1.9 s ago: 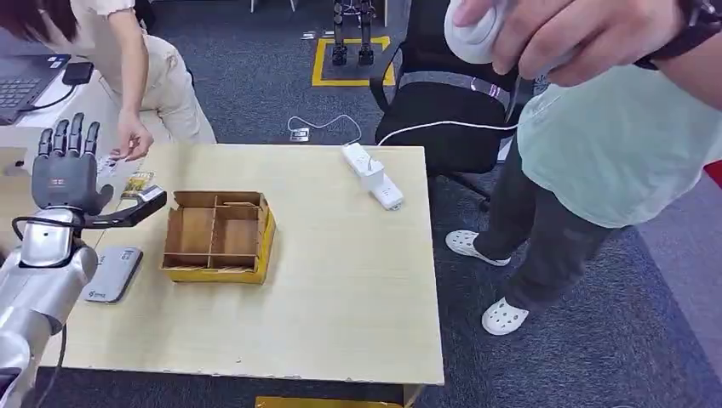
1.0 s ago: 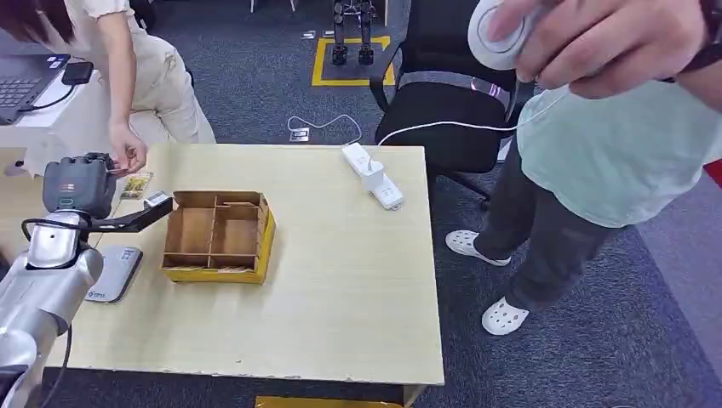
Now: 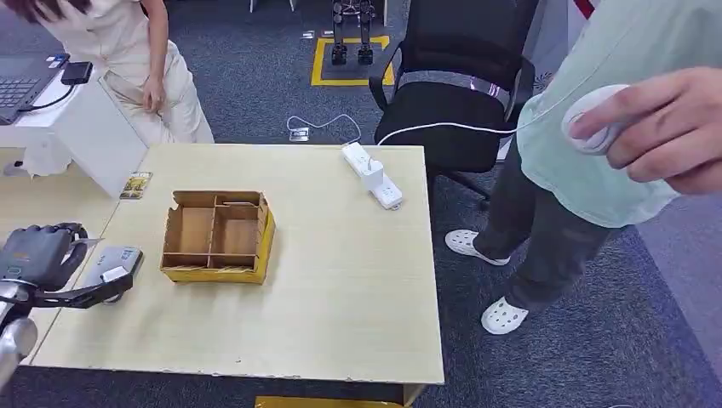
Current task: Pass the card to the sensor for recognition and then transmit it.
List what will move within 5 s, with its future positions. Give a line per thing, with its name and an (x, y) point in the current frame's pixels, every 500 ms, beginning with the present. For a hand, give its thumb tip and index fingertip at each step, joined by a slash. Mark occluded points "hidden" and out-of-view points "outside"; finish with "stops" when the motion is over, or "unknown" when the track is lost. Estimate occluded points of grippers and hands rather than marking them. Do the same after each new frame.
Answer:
white printed card: (81, 242) (92, 266) hidden hidden hidden (105, 271) (104, 234) (102, 174) (101, 126) (95, 101) (74, 92)
white handheld controller: (615, 123) (581, 172) (588, 196) (593, 219) (589, 224) (600, 121) (580, 41) (531, 20) (508, 8) (519, 11) hidden
left robot hand: (83, 245)/(81, 230) (99, 271)/(98, 256) (126, 290)/(125, 277) (106, 282)/(104, 268) (100, 286)/(97, 273) (110, 277)/(102, 265) (114, 233)/(106, 222) (113, 176)/(105, 165) (114, 144)/(97, 119) (117, 154)/(89, 98) (115, 180)/(119, 114)
human hand on the left: (147, 105)/(152, 112) (146, 108)/(150, 115) (148, 109)/(152, 116) (149, 107)/(154, 113) (152, 83)/(153, 89) (140, 65)/(138, 74) (125, 78)/(122, 89) (114, 103)/(112, 115) (105, 110)/(103, 122) (98, 90)/(96, 104) (91, 71)/(91, 84)
human hand on the right: (572, 132)/(611, 162) (541, 177)/(570, 198) (554, 206)/(582, 227) (555, 230)/(589, 246) (550, 235)/(583, 250) (553, 125)/(571, 157) (530, 41)/(546, 76) (484, 22)/(509, 41) (456, 7)/(488, 22) (470, 1)/(501, 25) (544, 2)/(562, 20)

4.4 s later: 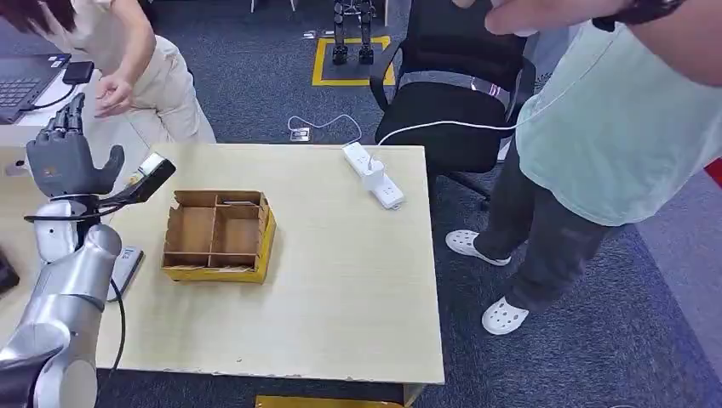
white printed card: (99, 103) (78, 94) (57, 85) stops
brown cardboard piece: (185, 267) (185, 267) (185, 267) (185, 267) (185, 267) (185, 267) (185, 267) (184, 268) (186, 267) (160, 214) (118, 143)
white handheld controller: (519, 11) hidden hidden (649, 16) (646, 21) (642, 34) (639, 48) (635, 55) hidden hidden (528, 2)
left robot hand: (117, 149)/(82, 95) (115, 174)/(113, 111) (113, 200)/(144, 127) (146, 243)/(179, 179) (158, 270)/(194, 212) (164, 278)/(200, 223) (169, 284)/(206, 230) (177, 277)/(195, 246) (183, 269)/(189, 254) (154, 217)/(157, 203) (109, 147)/(109, 135)
human hand on the left: (99, 94)/(97, 108) (92, 75)/(92, 88) (85, 56)/(87, 68) (131, 88)/(137, 97) (150, 109)/(156, 117) (152, 112)/(158, 120) (152, 112)/(158, 120) (152, 113)/(158, 121) (153, 113)/(159, 121) (150, 91)/(154, 100) (137, 76)/(139, 86)
human hand on the right: (456, 1)/(489, 26) (530, 2)/(550, 21) (603, 3)/(612, 17) (591, 19)/(617, 37) (579, 29)/(609, 46) (577, 44)/(606, 60) (577, 62)/(603, 76) (575, 69)/(600, 84) outside outside (528, 0)/(547, 13)

